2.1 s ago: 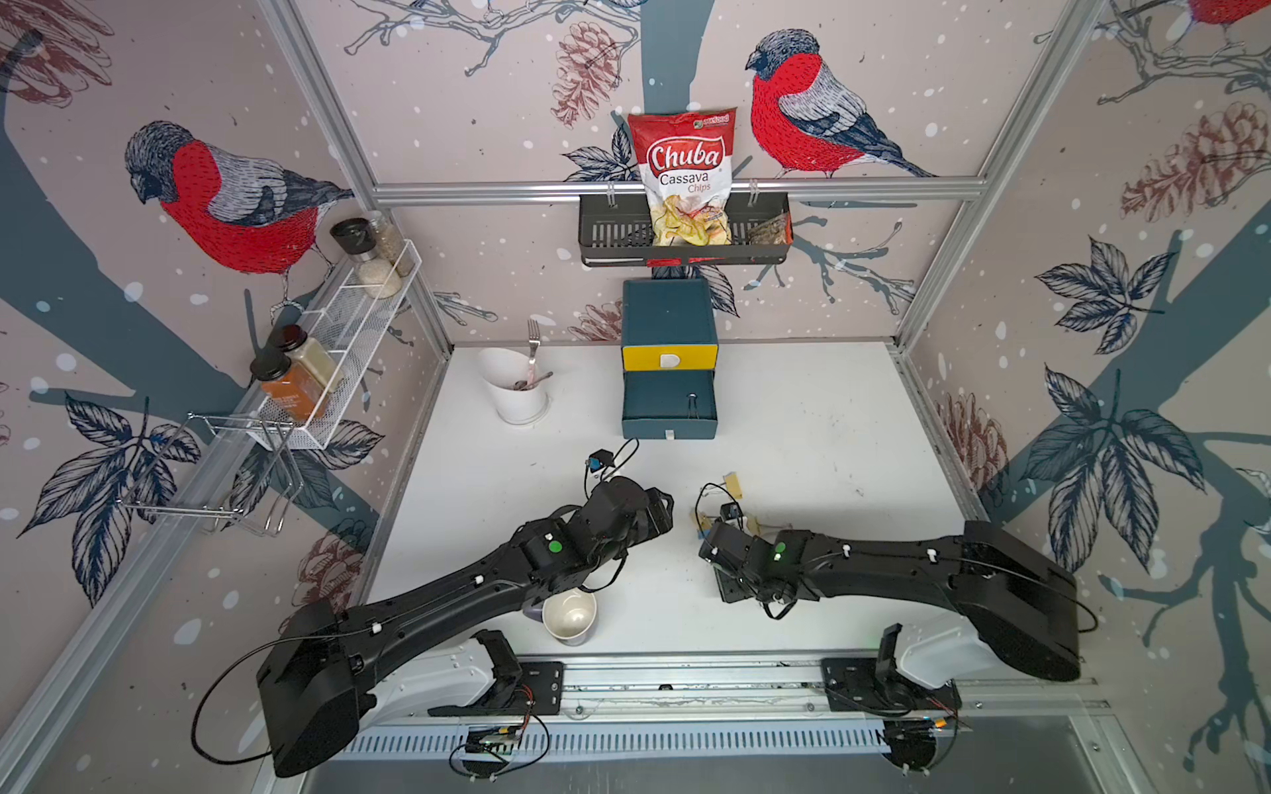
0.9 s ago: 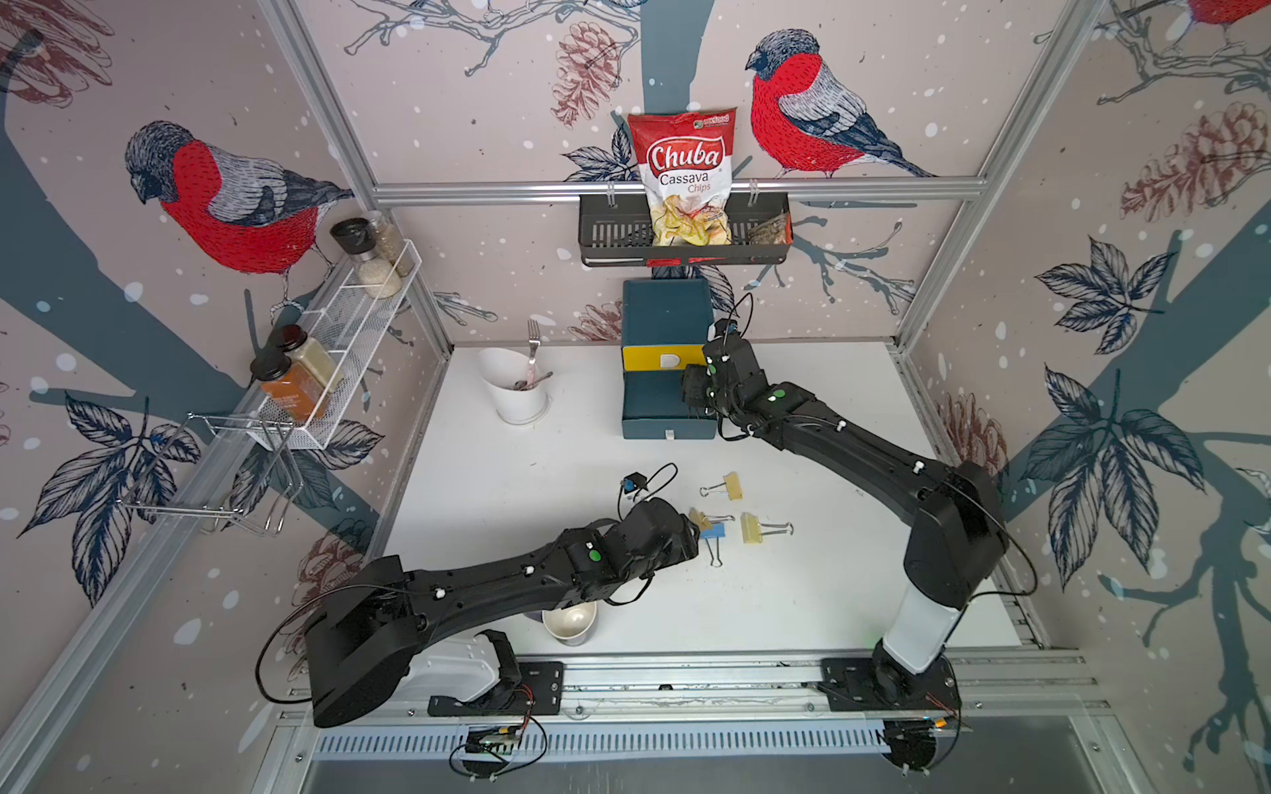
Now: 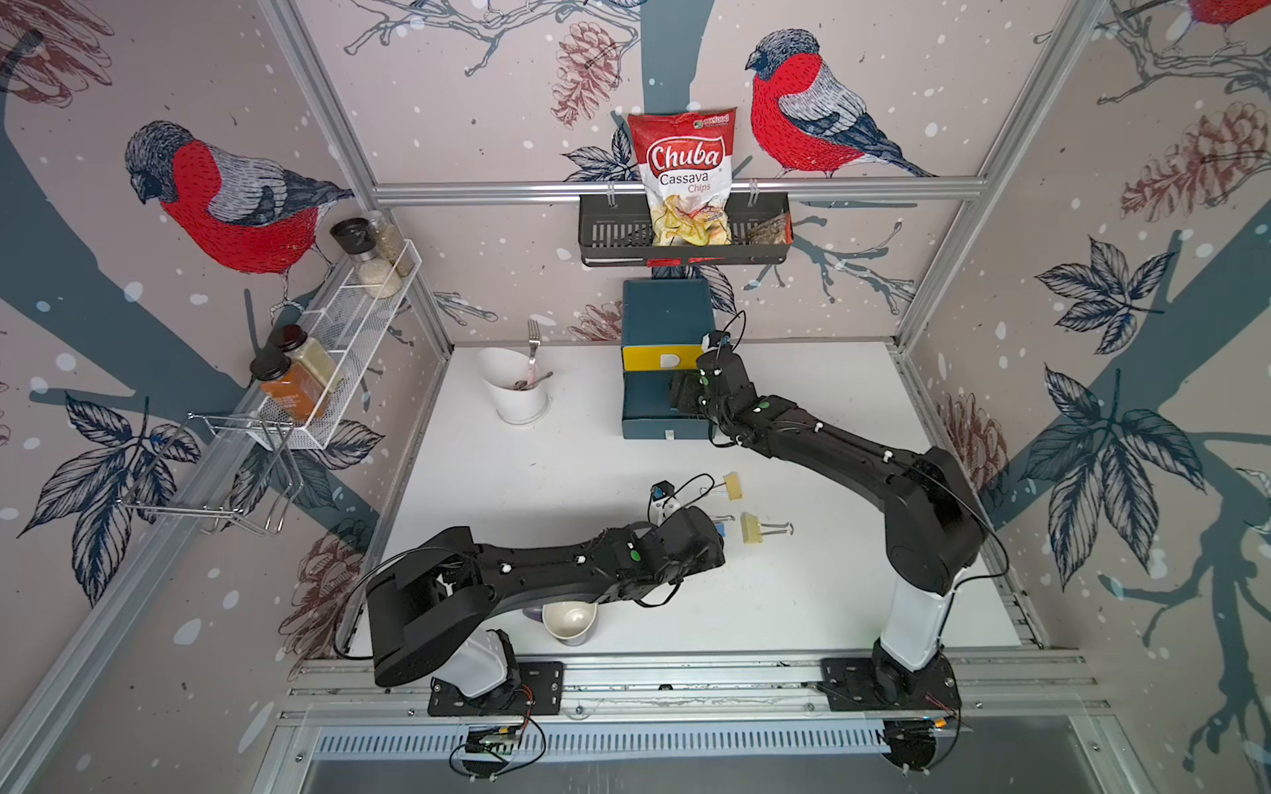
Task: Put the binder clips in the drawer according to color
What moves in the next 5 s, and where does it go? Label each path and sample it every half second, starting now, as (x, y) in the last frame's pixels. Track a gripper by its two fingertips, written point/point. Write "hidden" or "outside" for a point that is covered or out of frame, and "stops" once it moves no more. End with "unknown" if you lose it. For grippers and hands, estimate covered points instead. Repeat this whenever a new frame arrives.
blue binder clip: (713, 540) hidden hidden hidden hidden (737, 562) hidden hidden hidden hidden hidden
robot's left gripper: (688, 551)/(722, 541) (697, 547)/(733, 540) (698, 541)/(734, 537) (696, 533)/(725, 531) (708, 537)/(734, 537) (733, 538)/(761, 538) (687, 436)/(713, 430) (652, 388)/(676, 381) (651, 394)/(674, 388) (652, 403)/(678, 395) (663, 449)/(678, 441)
robot's right gripper: (669, 380)/(703, 384) (714, 365)/(751, 375) (772, 398)/(807, 412) (781, 401)/(816, 417) (785, 400)/(820, 416) (788, 399)/(822, 415) (781, 414)/(815, 428) (765, 457)/(799, 466) (756, 479)/(791, 486) stops

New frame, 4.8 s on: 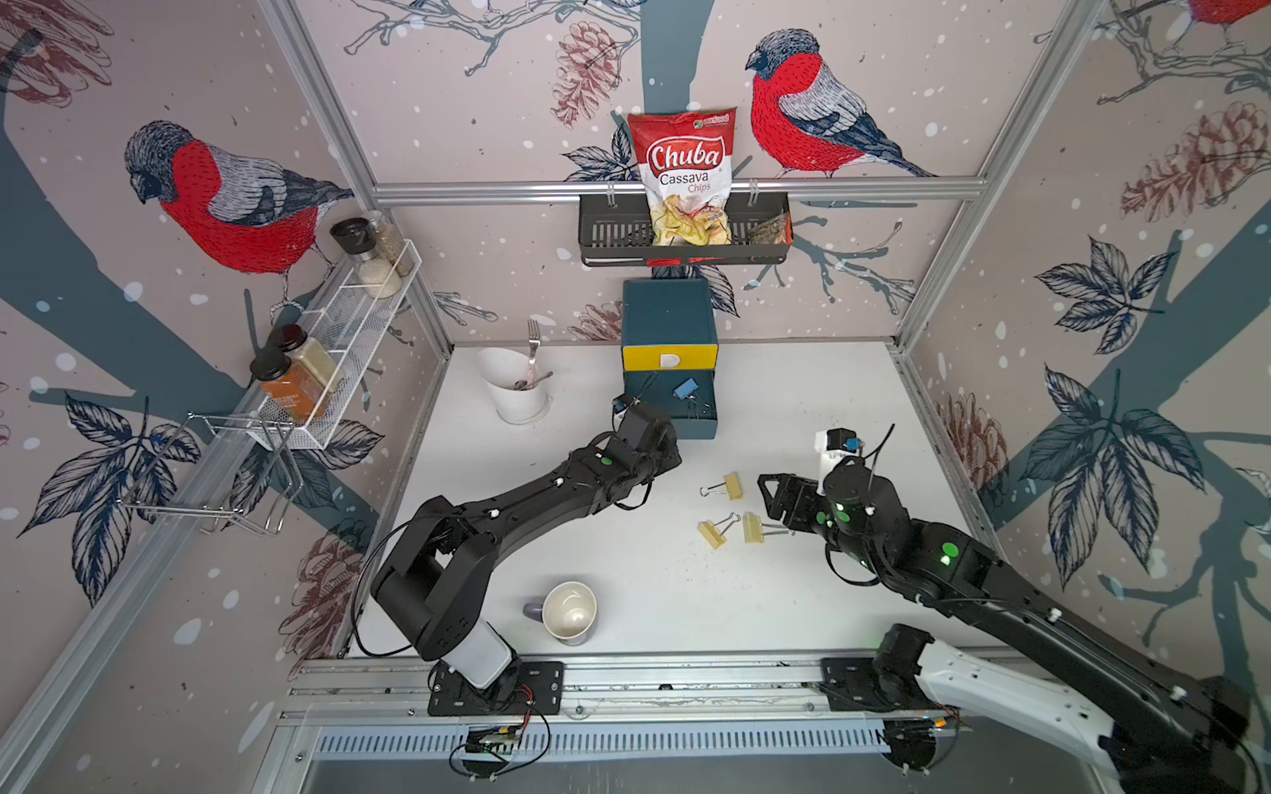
teal drawer: hidden hidden hidden (669, 403) (669, 403) (669, 403) (669, 403) (669, 403) (669, 411) (669, 423) (669, 429)
robot's left gripper: (660, 452)/(675, 444) (654, 440)/(666, 431) (659, 410)/(667, 399) (658, 400)/(664, 387) (656, 403)/(666, 382) (658, 419)/(664, 402) (667, 418)/(671, 404) (670, 407)/(671, 404) (670, 418)/(671, 417) (673, 452)/(674, 450) (668, 466)/(674, 447)
robot's right gripper: (760, 479)/(795, 487) (760, 482)/(796, 490) (759, 486)/(796, 493) (759, 486)/(796, 493) (758, 491)/(795, 498) (757, 493)/(793, 500) (756, 493)/(792, 500) (758, 492)/(794, 500) (758, 496)/(794, 504) (742, 509)/(778, 516) (711, 514)/(746, 535)

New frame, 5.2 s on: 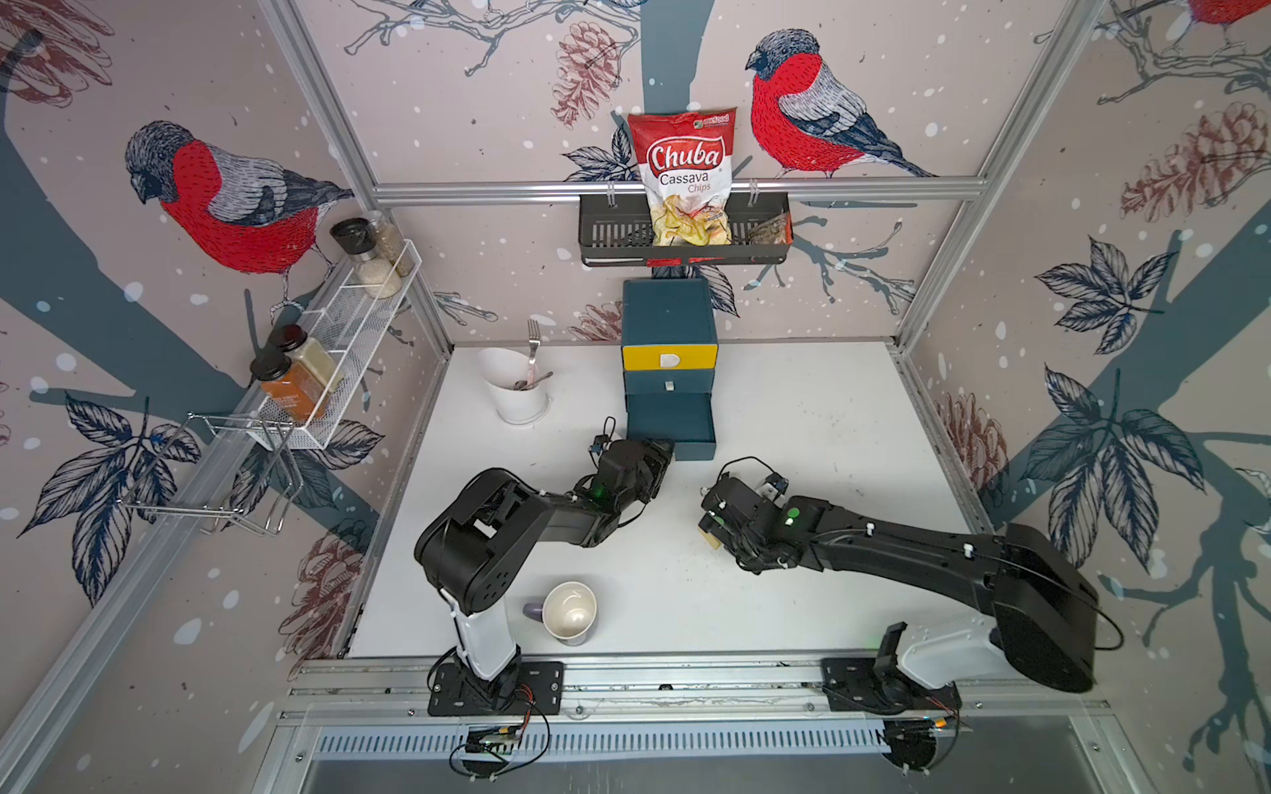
yellow binder clip: (715, 532) hidden hidden hidden hidden hidden hidden (687, 433) stops
robot's left gripper: (664, 465)/(673, 442) (624, 447)/(642, 424) (583, 454)/(608, 436) (575, 463)/(602, 450) (585, 489)/(612, 481) (594, 494)/(619, 486) stops
robot's right gripper: (707, 517)/(739, 545) (693, 516)/(726, 547) (702, 527)/(726, 549) (692, 501)/(713, 520) (670, 420)/(695, 430) (671, 419)/(695, 423) (662, 410)/(700, 417) (727, 433)/(766, 468) (769, 488)/(789, 536) (757, 494)/(772, 540) (748, 507)/(762, 553)

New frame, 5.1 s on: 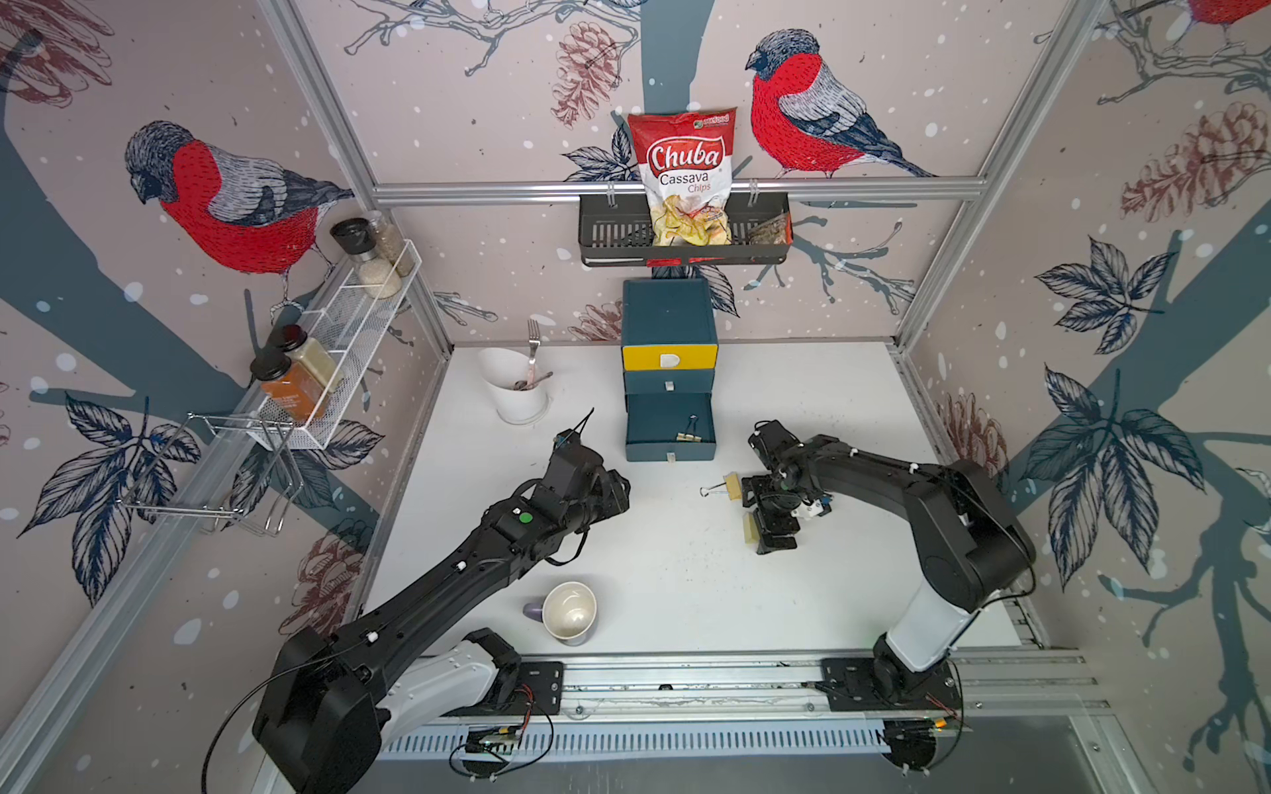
yellow binder clip: (761, 528) (759, 528) hidden hidden hidden hidden (681, 433) stops
yellow binder clip: (727, 486) (727, 486) (727, 486) (727, 486) (727, 486) (727, 486) (727, 486) (727, 486) (727, 486) (726, 487) (710, 464)
robot's right gripper: (746, 508)/(759, 553) (749, 516)/(756, 544) (738, 446)/(749, 471) (682, 404)/(703, 417) (666, 417)/(688, 424) (663, 412)/(700, 422) (738, 433)/(767, 467) (728, 461)/(748, 503) (728, 465)/(744, 506) (729, 474)/(738, 504) (731, 463)/(737, 487)

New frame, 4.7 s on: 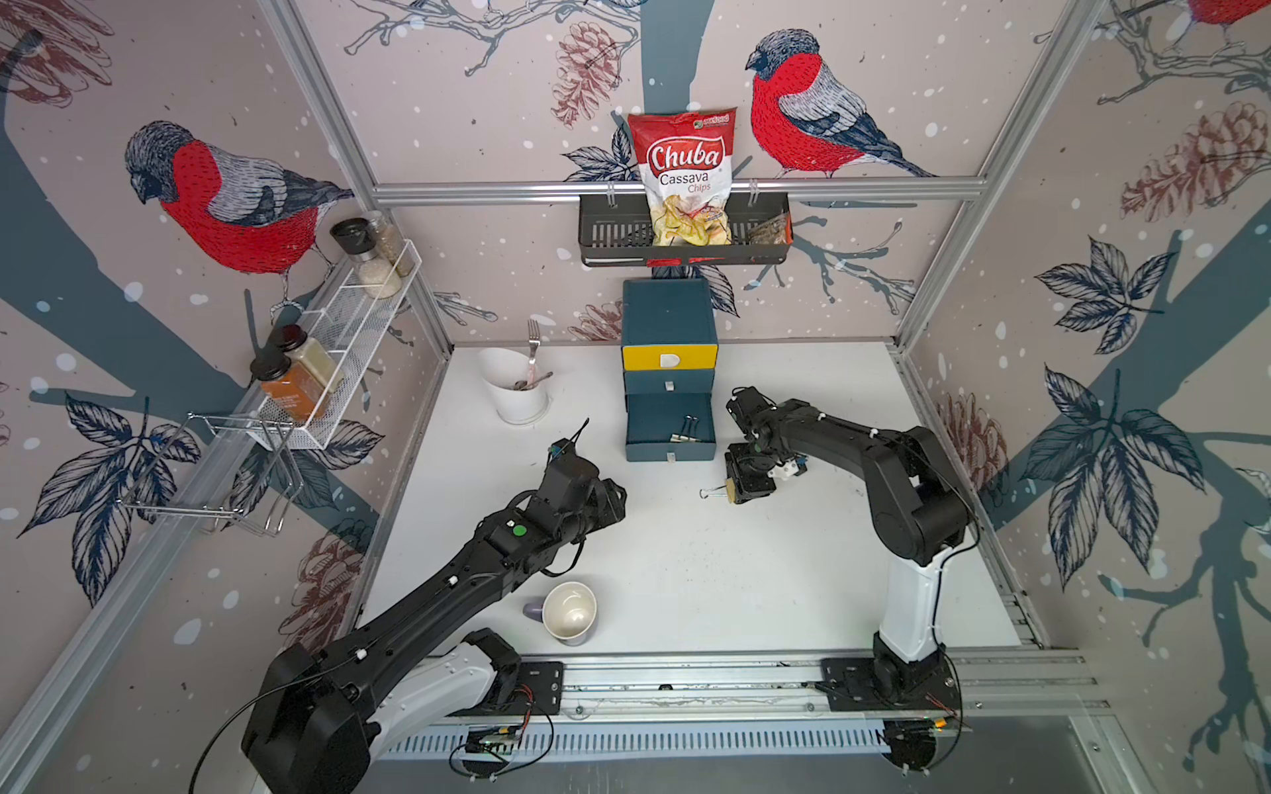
yellow binder clip: (725, 488) (699, 447) (674, 425) (663, 430) (663, 437) (663, 437) (663, 437) (663, 425) hidden hidden hidden
robot's right gripper: (730, 479)/(737, 502) (718, 442)/(725, 467) (676, 414)/(680, 438) (664, 408)/(667, 437) (670, 395)/(674, 431) (696, 446)/(706, 463) (688, 464)/(695, 471) (686, 440)/(690, 445) (677, 415)/(680, 420) (673, 399)/(674, 404) (674, 395)/(675, 399)

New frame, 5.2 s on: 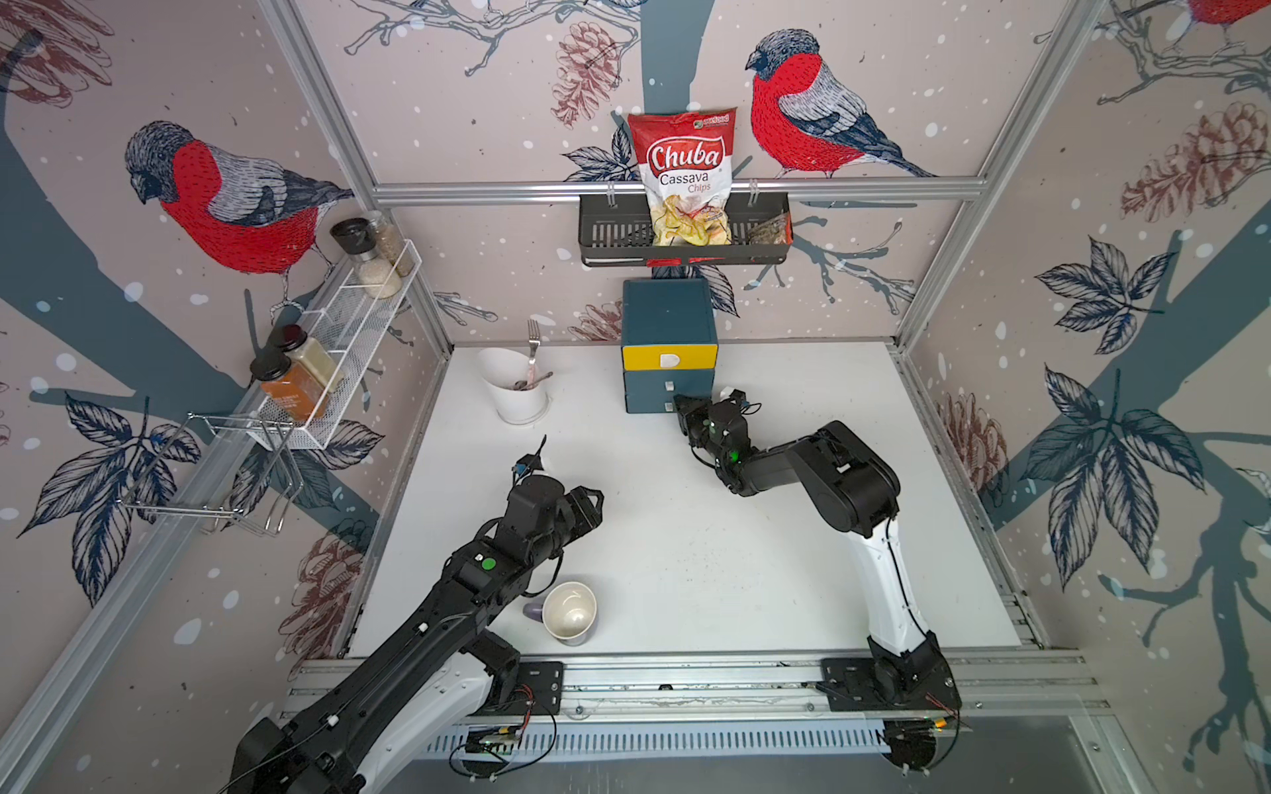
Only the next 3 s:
robot's left gripper: (579, 507)/(601, 494) (531, 478)/(570, 451) (461, 477)/(510, 449) (469, 476)/(519, 459) (467, 468)/(516, 452) (474, 455)/(522, 442) (476, 454)/(524, 442)
robot's right gripper: (675, 395)/(676, 400) (740, 358)/(755, 387) (863, 419)/(910, 448) (870, 461)/(921, 484) (859, 457)/(911, 474) (853, 437)/(904, 451) (850, 436)/(900, 450)

